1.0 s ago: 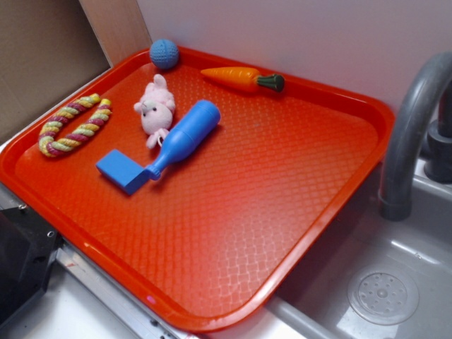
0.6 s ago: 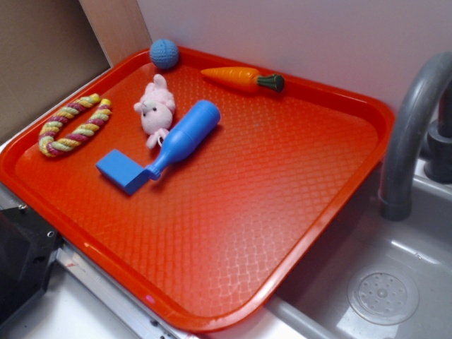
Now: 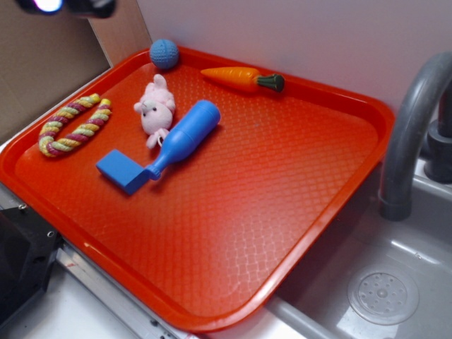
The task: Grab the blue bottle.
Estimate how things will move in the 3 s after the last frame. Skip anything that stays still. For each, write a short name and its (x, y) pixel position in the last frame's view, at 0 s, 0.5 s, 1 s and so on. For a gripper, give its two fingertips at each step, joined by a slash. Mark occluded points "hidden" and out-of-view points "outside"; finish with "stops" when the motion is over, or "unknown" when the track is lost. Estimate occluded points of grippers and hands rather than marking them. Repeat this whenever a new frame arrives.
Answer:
blue plastic bottle: (186, 136) (186, 136) (186, 136) (187, 138) (188, 142) (162, 115) (132, 34)
pink plush bunny: (156, 111) (156, 111) (156, 111) (148, 108) (135, 103) (141, 104) (141, 102)
robot's right gripper: (61, 6)/(103, 8) (135, 33)/(183, 40) (162, 89)/(207, 101) (178, 118)/(221, 135) (185, 131)/(223, 146) (179, 104)/(203, 124) (152, 29)/(173, 45)

